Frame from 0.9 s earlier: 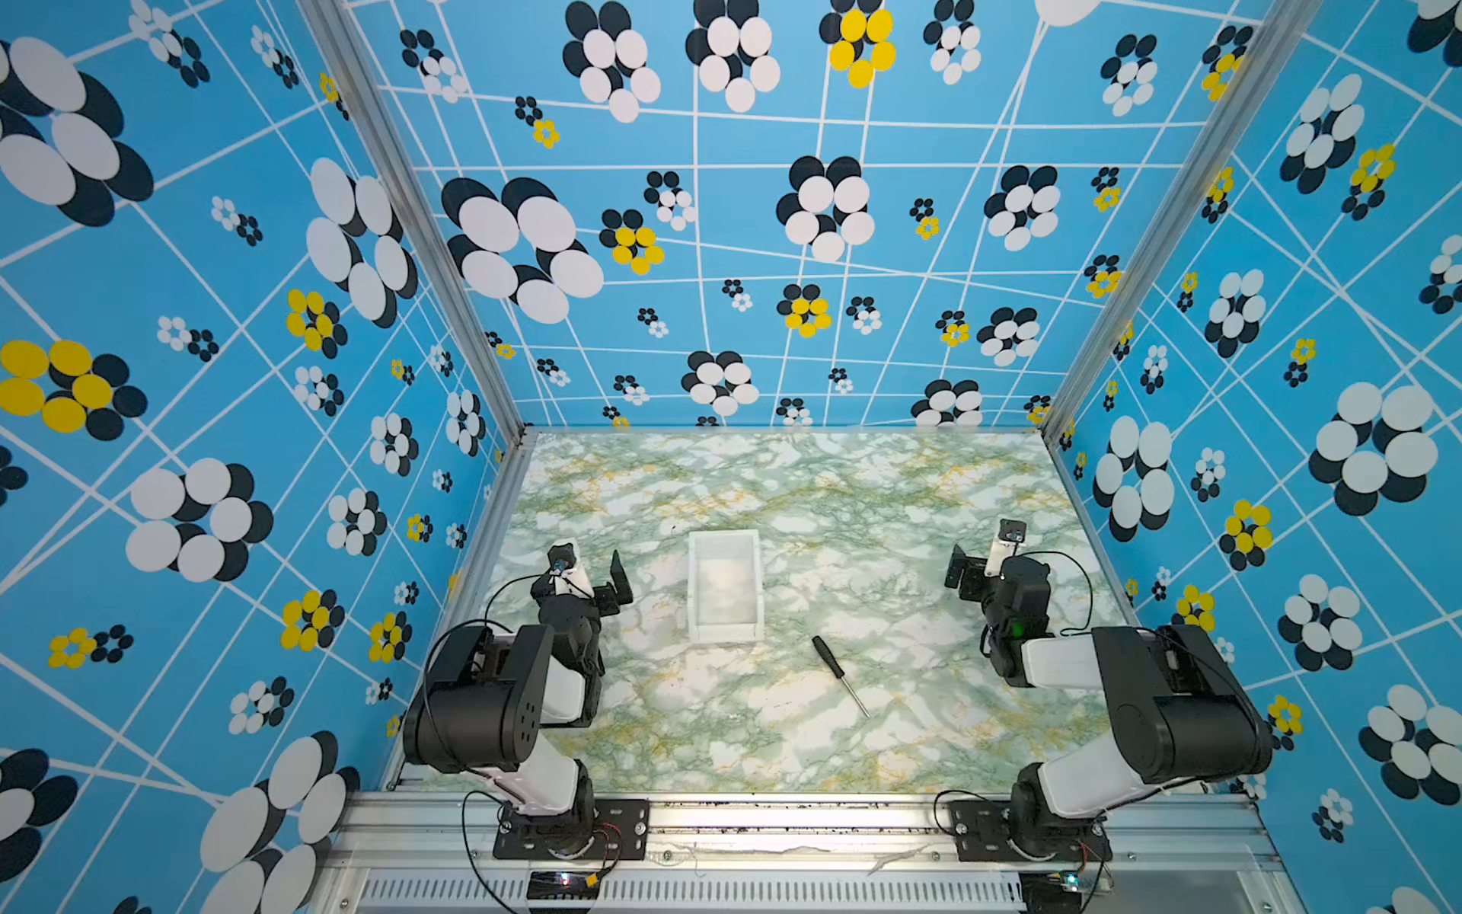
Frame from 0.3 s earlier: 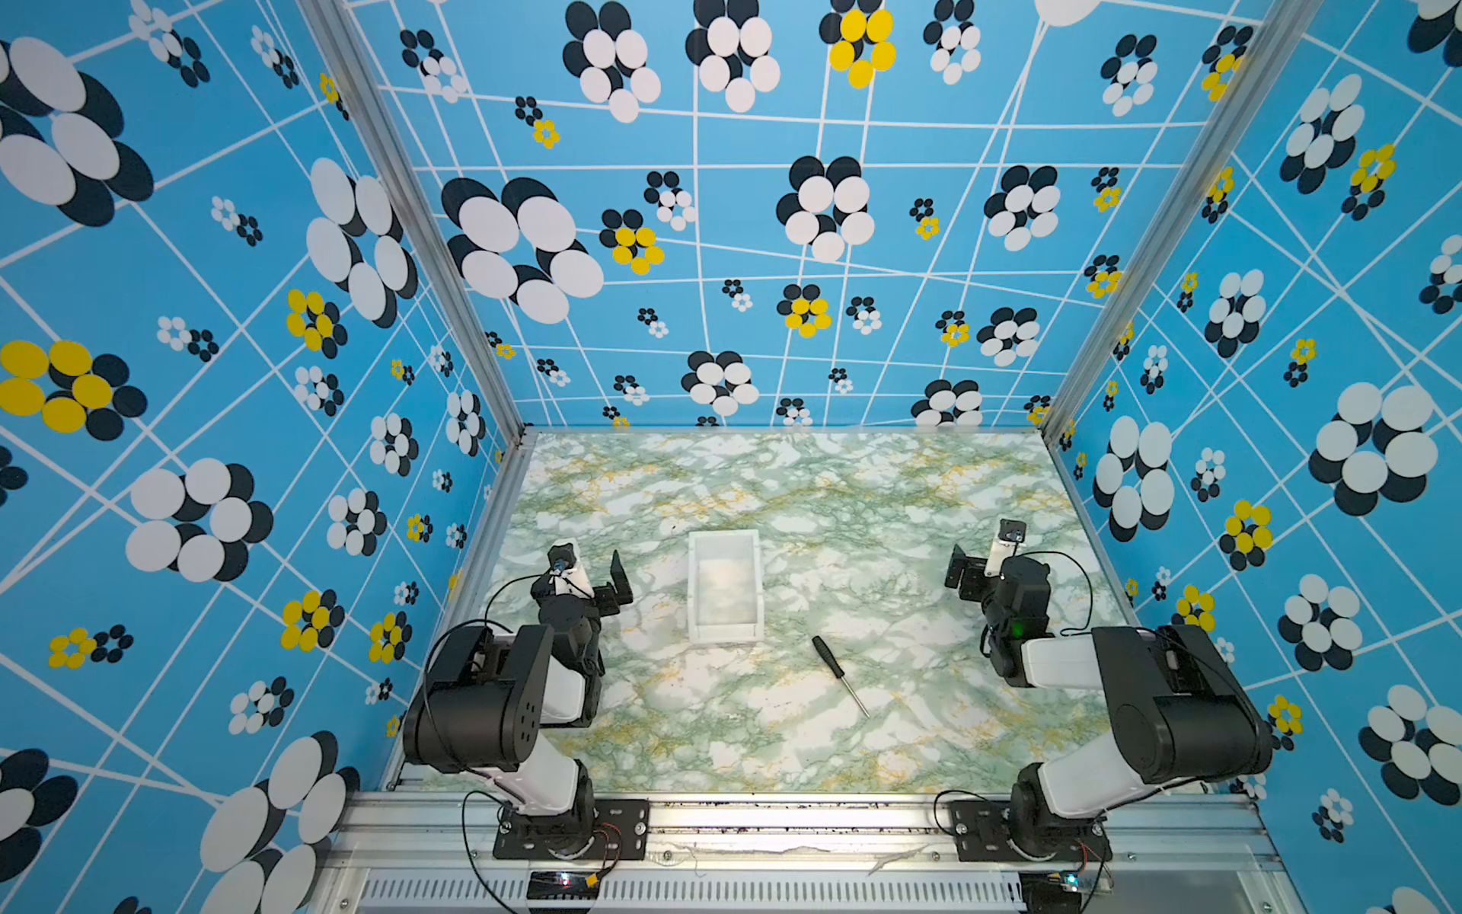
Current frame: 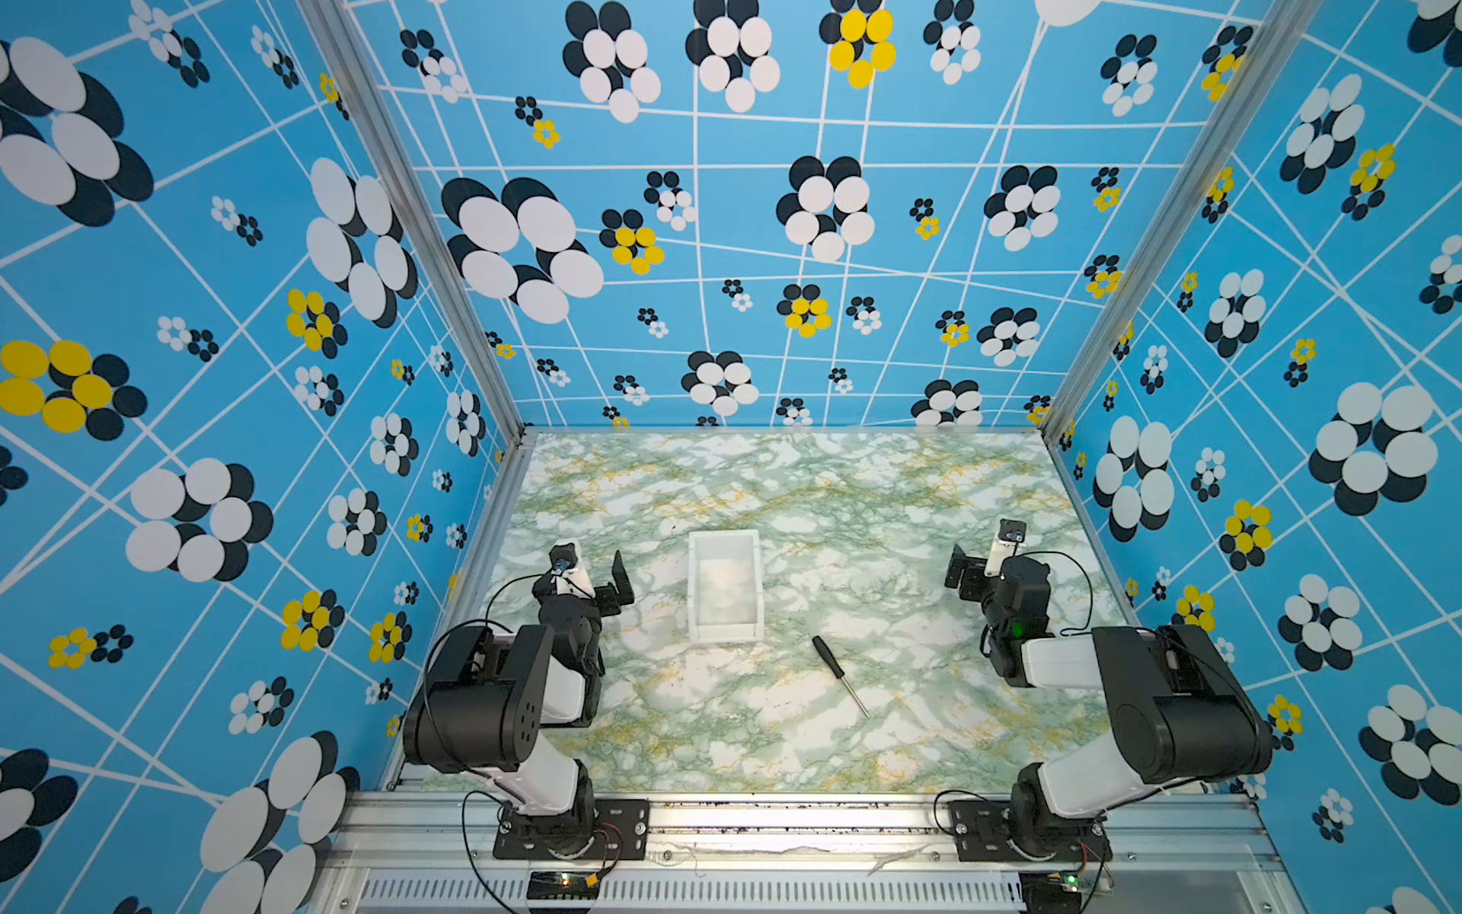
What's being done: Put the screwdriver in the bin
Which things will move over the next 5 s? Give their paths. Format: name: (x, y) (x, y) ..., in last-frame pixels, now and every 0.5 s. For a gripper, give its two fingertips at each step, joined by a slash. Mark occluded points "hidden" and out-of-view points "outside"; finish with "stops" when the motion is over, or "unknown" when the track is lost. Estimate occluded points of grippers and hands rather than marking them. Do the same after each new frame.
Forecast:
black-handled screwdriver: (834, 665) (834, 665) (834, 665) (834, 665) (834, 665) (834, 665) (836, 670) (837, 665) (821, 627) (759, 567) (735, 563)
left gripper: (619, 551)/(580, 560) (625, 547)/(589, 556) (630, 542)/(599, 551) (635, 555)/(605, 558) (654, 566)/(622, 563) (659, 572)/(627, 568) (661, 574)/(629, 569) (661, 573)/(630, 568) (653, 567)/(623, 565) stops
right gripper: (955, 546)/(989, 558) (957, 539)/(989, 549) (960, 528)/(989, 534) (877, 583)/(902, 578) (820, 655)/(847, 642) (820, 663)/(844, 651) (825, 665)/(841, 658) (825, 660)/(839, 653) (807, 620)/(823, 613) (743, 558)/(759, 551) (719, 554)/(735, 547)

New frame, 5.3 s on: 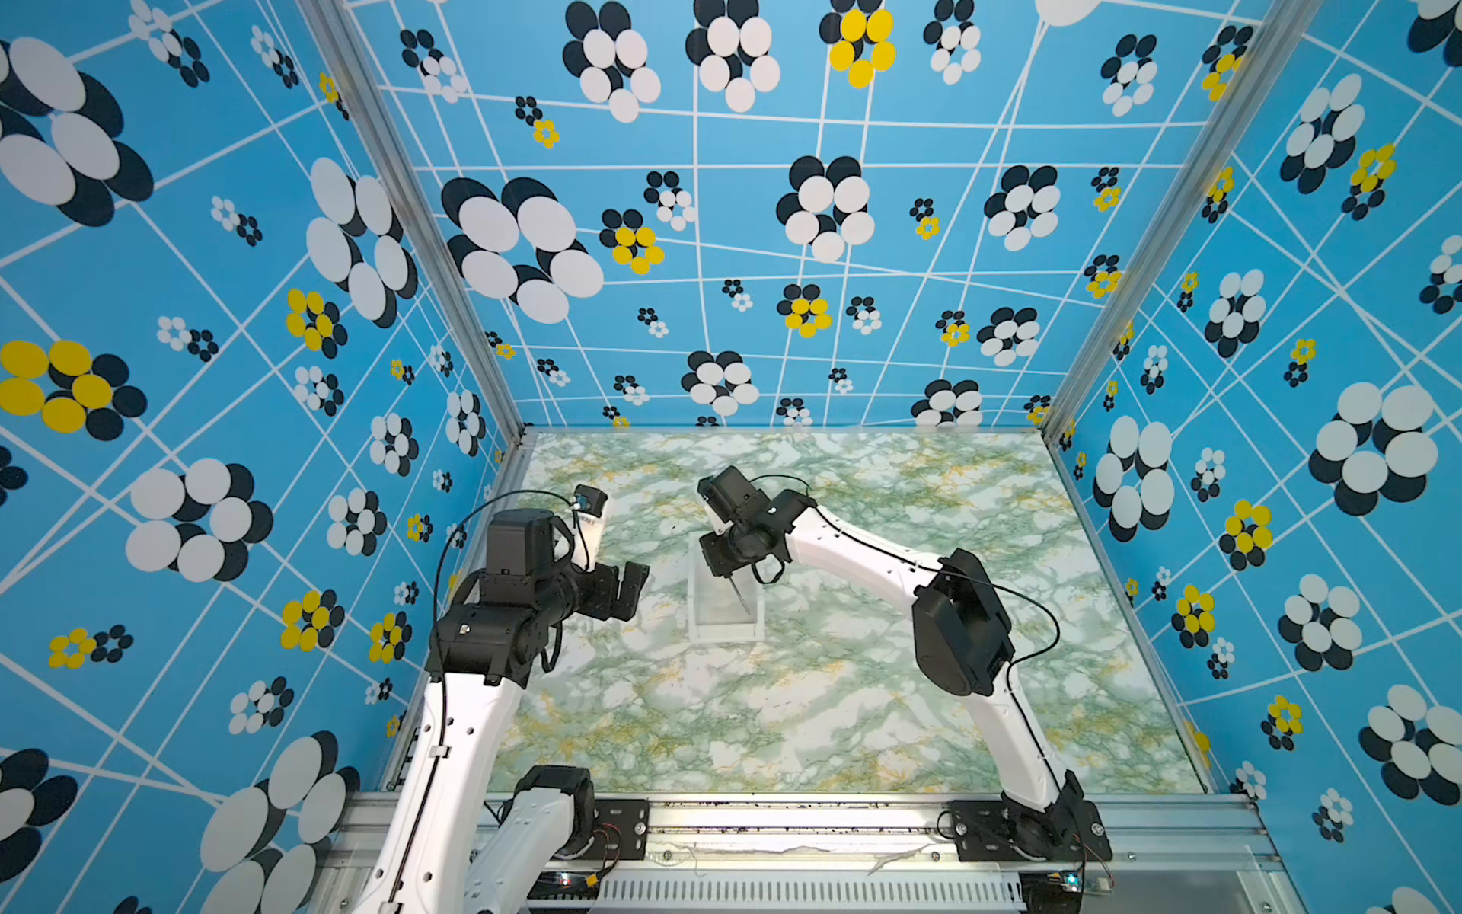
left gripper: (646, 567)/(614, 569) (647, 567)/(615, 569) (648, 567)/(616, 567) (649, 566)/(617, 566) (649, 560)/(618, 560) (649, 548)/(622, 546) (644, 540)/(619, 542) (635, 546)/(606, 553) (627, 552)/(592, 562) (619, 551)/(581, 560) (617, 551)/(578, 560)
right gripper: (713, 564)/(729, 558) (705, 568)/(721, 561) (702, 576)/(718, 570) (699, 578)/(720, 571) (721, 561)/(745, 552) (800, 532)/(825, 525) (896, 565)/(922, 565) (939, 558)/(969, 563) (957, 547)/(989, 556) stops

